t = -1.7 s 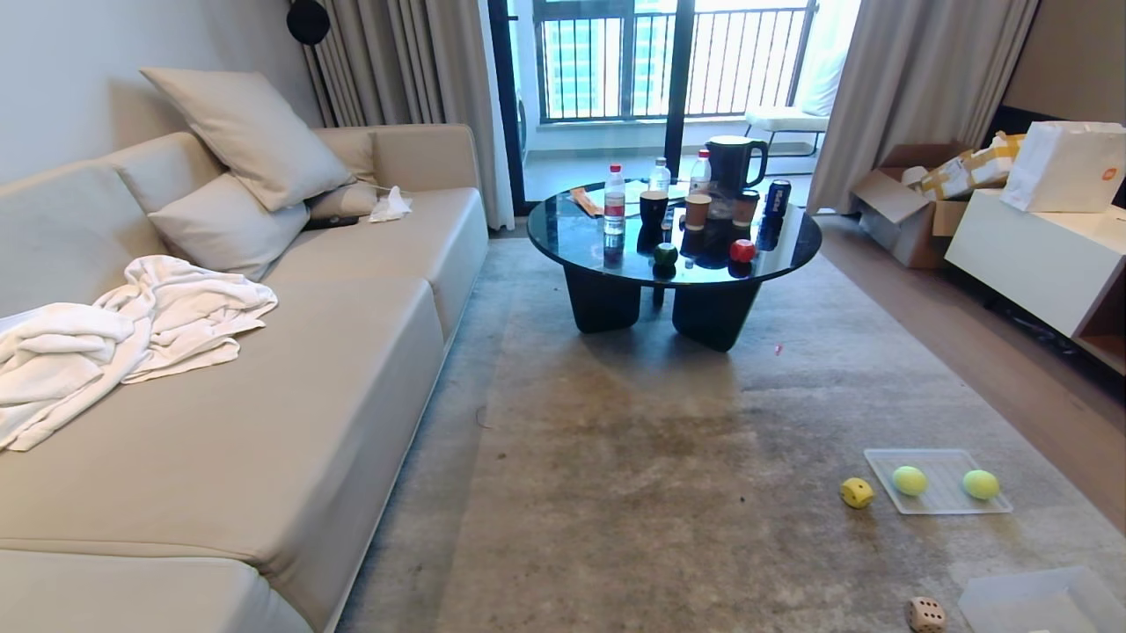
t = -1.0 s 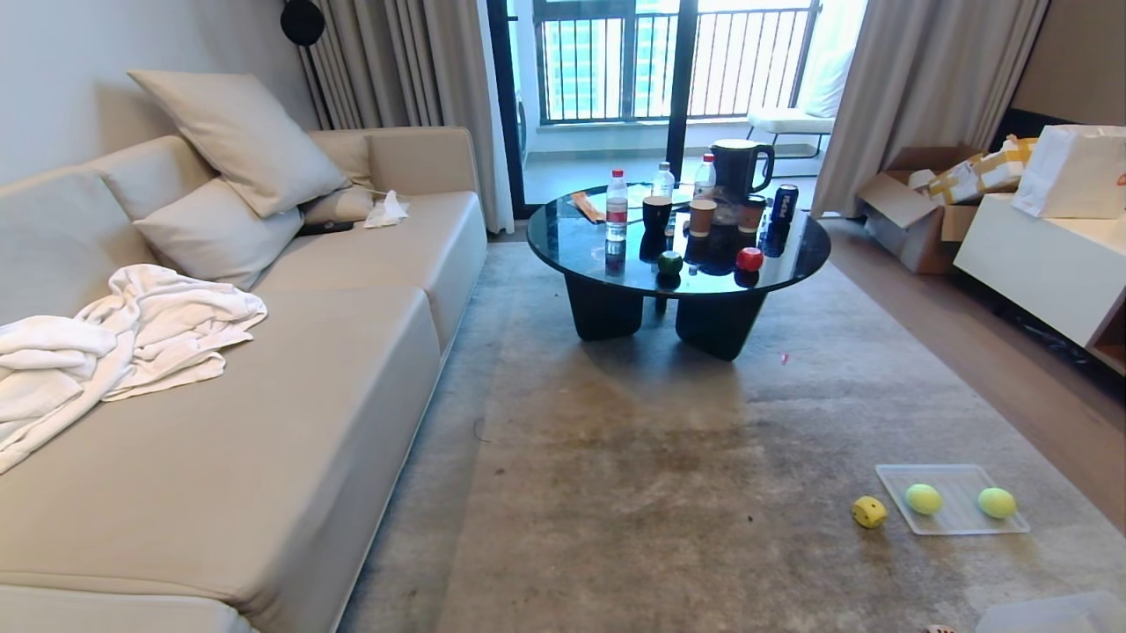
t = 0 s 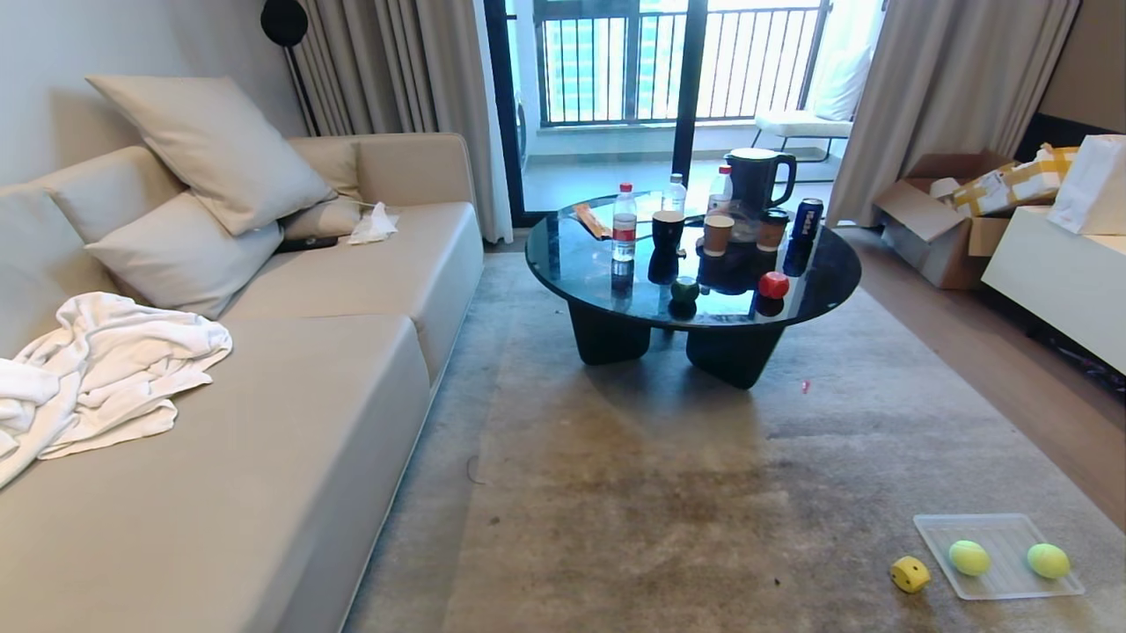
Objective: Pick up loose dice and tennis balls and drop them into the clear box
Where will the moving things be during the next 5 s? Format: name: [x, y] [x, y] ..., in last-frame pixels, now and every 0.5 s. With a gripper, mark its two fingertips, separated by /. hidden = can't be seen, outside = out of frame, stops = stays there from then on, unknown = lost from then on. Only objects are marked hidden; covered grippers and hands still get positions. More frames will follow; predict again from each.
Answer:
yellow die: [910, 573] [866, 549] [798, 522] [694, 489] [629, 469] [622, 469] [621, 469] [621, 469] [621, 469] [621, 469] [621, 459]

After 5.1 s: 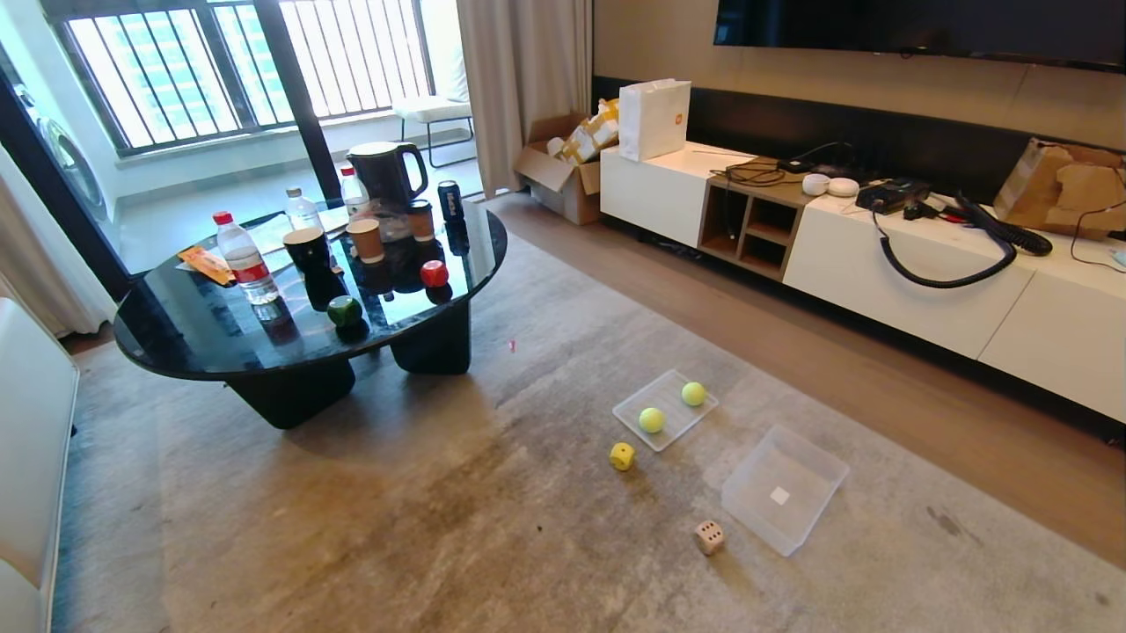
beige wooden die: [709, 536] [710, 510] [711, 484] [716, 460] [721, 436] [728, 414] [734, 392] [745, 370] [758, 350] [769, 334] [775, 328]
yellow die: [621, 455] [622, 428] [623, 401] [625, 373] [627, 344] [630, 316] [634, 287] [640, 255] [647, 222] [652, 196] [656, 184]

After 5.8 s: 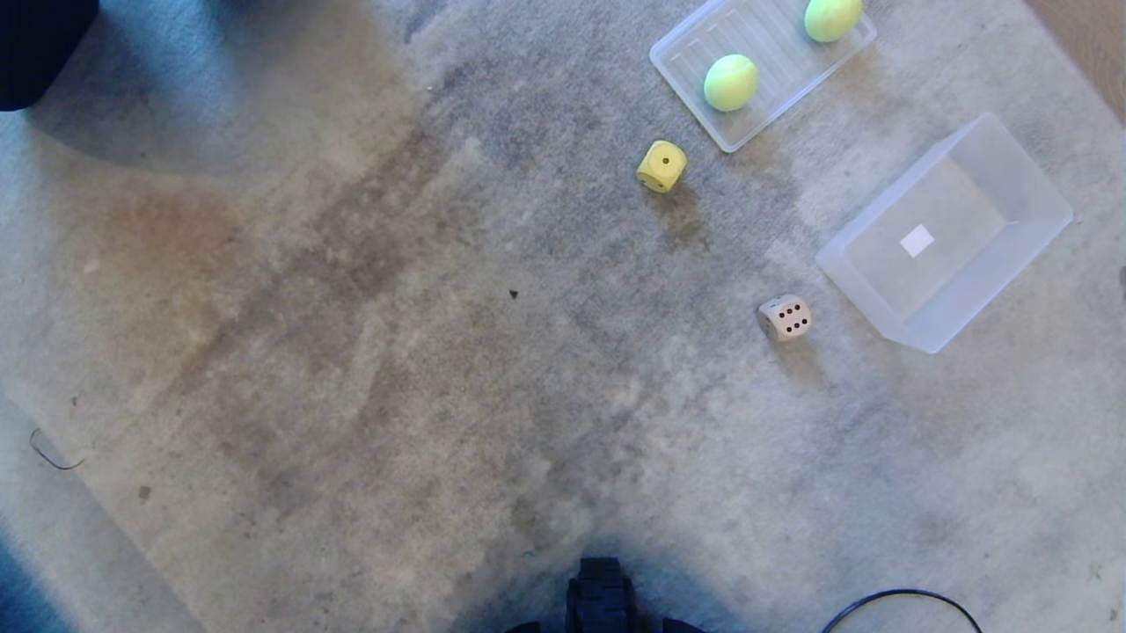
beige wooden die: [785, 318] [785, 318] [785, 318] [785, 318] [785, 318] [785, 318] [785, 318] [796, 323] [835, 315] [914, 279] [915, 268]
robot's right gripper: outside [982, 416]/[984, 416] [811, 373]/[855, 379] [782, 360]/[842, 362] [761, 314]/[825, 313] [748, 312]/[811, 310] [759, 310]/[796, 309] [764, 322]/[798, 321] [813, 299]/[850, 300] [907, 246]/[950, 251] [921, 248]/[965, 255]

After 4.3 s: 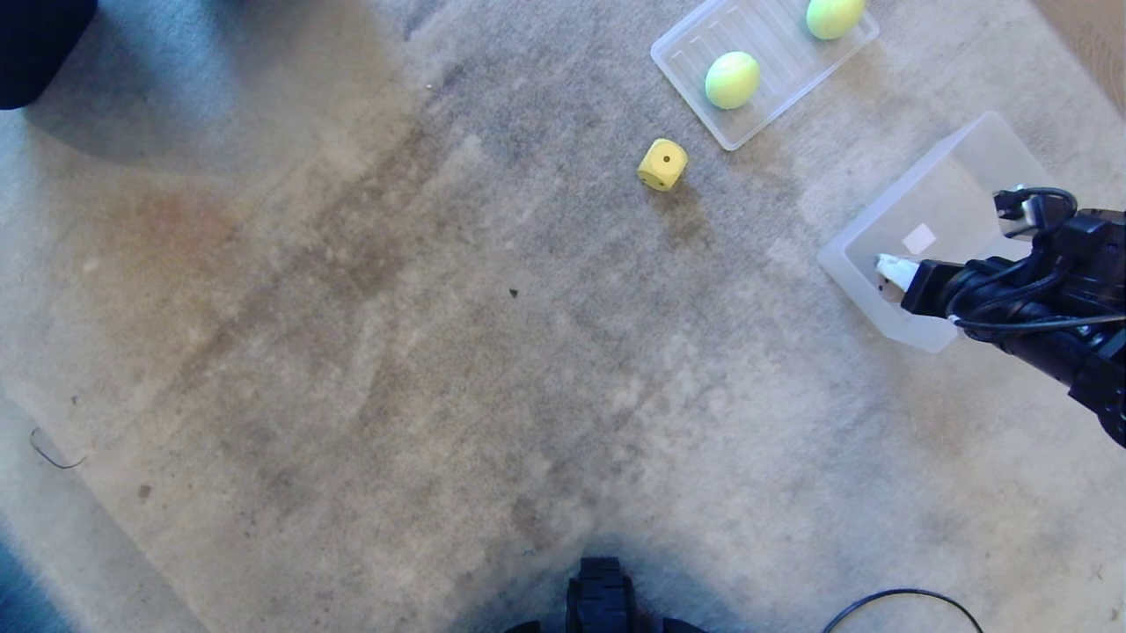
beige wooden die: [904, 283] [932, 270] [898, 247] [938, 199] [952, 202] [952, 202] [952, 202] [952, 202] [952, 202] [952, 202] [922, 225]
yellow die: [662, 165] [662, 165] [662, 165] [662, 165] [662, 165] [662, 165] [662, 165] [662, 165] [662, 165] [662, 165] [652, 194]
robot's right gripper: [884, 260]/[925, 264] [924, 244]/[967, 252] [909, 250]/[970, 261] [917, 264]/[974, 273] [1035, 337]/[1037, 337] outside outside outside stops

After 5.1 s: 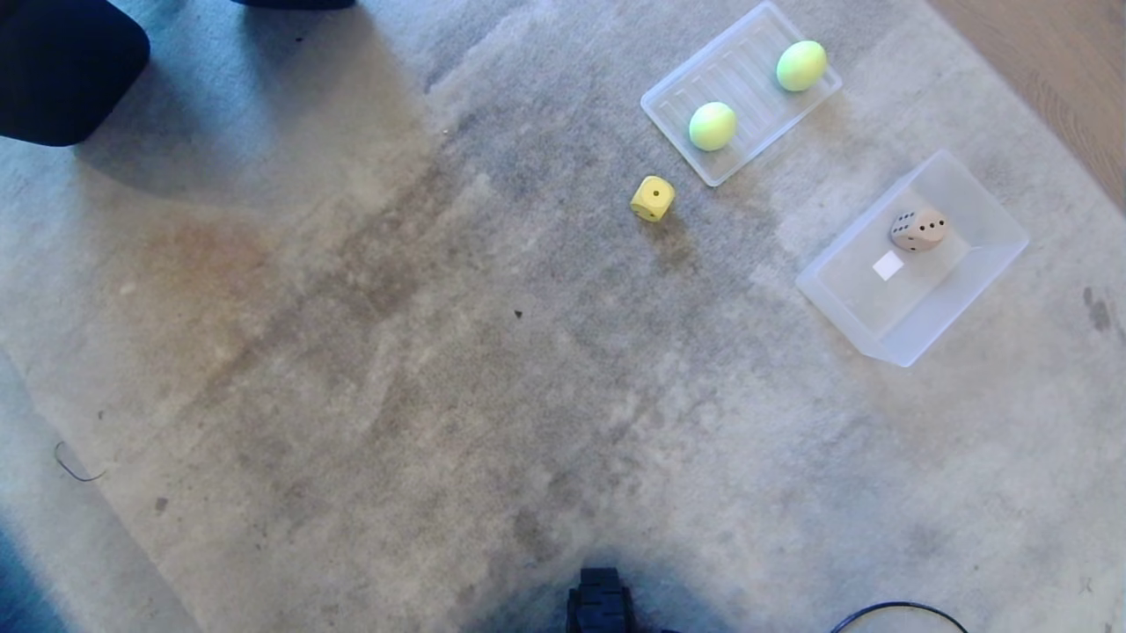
beige wooden die: [917, 229] [890, 255] [947, 298] [1009, 343] [1033, 364] [1045, 424] [1055, 456] [1064, 465] [1079, 466] [1107, 454] [1115, 451]
yellow die: [651, 199] [644, 227] [706, 243] [773, 258] [800, 267] [808, 324] [815, 354] [824, 361] [837, 358] [860, 339] [870, 333]

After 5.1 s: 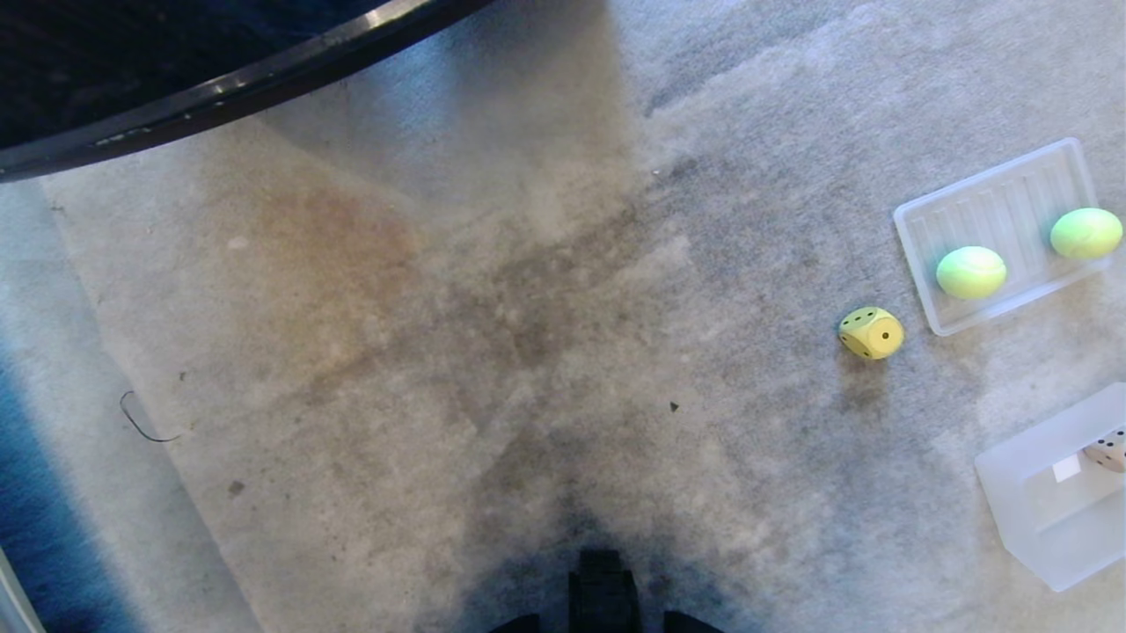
yellow die: [871, 332] [871, 332] [871, 332] [871, 332] [871, 332] [871, 332] [874, 328] [919, 312] [1022, 292] hidden hidden
robot's right gripper: outside outside [959, 339]/[1007, 356] [902, 305]/[957, 345] [880, 319]/[933, 371] [852, 312]/[897, 366] [858, 316]/[886, 345] [884, 301]/[912, 326] [1040, 290]/[1082, 319] outside outside

